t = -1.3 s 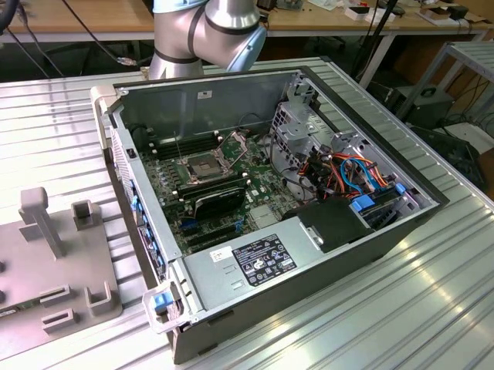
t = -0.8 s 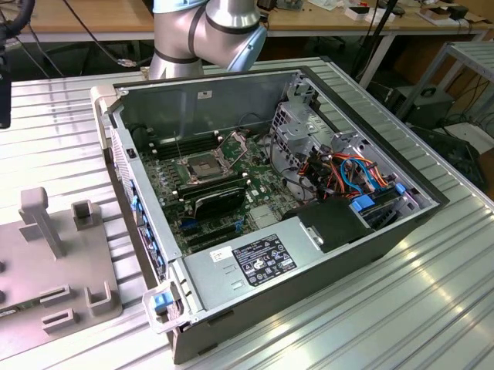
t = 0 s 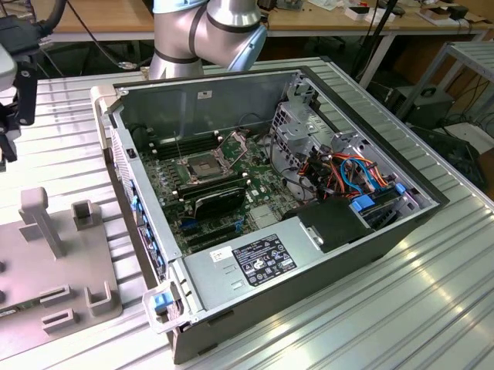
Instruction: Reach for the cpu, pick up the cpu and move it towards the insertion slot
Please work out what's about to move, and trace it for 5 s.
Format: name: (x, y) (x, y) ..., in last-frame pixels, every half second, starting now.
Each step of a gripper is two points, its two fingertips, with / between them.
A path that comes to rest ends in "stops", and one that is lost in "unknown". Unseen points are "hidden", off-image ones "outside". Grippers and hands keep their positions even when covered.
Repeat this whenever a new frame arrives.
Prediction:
silver square CPU chip: (0, 155) (0, 153) (8, 151) (21, 150) (32, 148) (34, 147) (38, 147) (46, 145) (58, 143) (73, 141) (85, 139)
black two-finger gripper: (0, 171)/(12, 160) (0, 168)/(26, 157) (0, 166)/(39, 155) (0, 164)/(52, 153) (3, 162)/(63, 151) (4, 161)/(66, 150) (7, 160)/(69, 150) (16, 159)/(77, 148) (29, 156)/(88, 146) (45, 154)/(101, 144) (58, 152)/(113, 142)

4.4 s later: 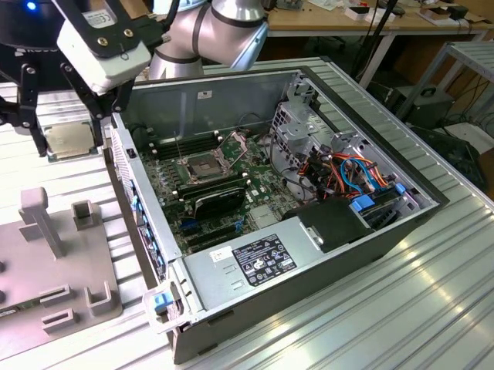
silver square CPU chip: (70, 141) (82, 140) (94, 138) (108, 135) (123, 133) (137, 130) (153, 126) (171, 120) (187, 112) (203, 106) (219, 100)
black two-finger gripper: (42, 154)/(99, 144) (55, 152)/(110, 142) (68, 150)/(122, 140) (82, 148)/(134, 138) (99, 145)/(149, 135) (114, 142)/(162, 132) (130, 138)/(177, 129) (149, 131)/(193, 122) (166, 122)/(206, 114) (183, 115)/(220, 108) (200, 109)/(235, 102)

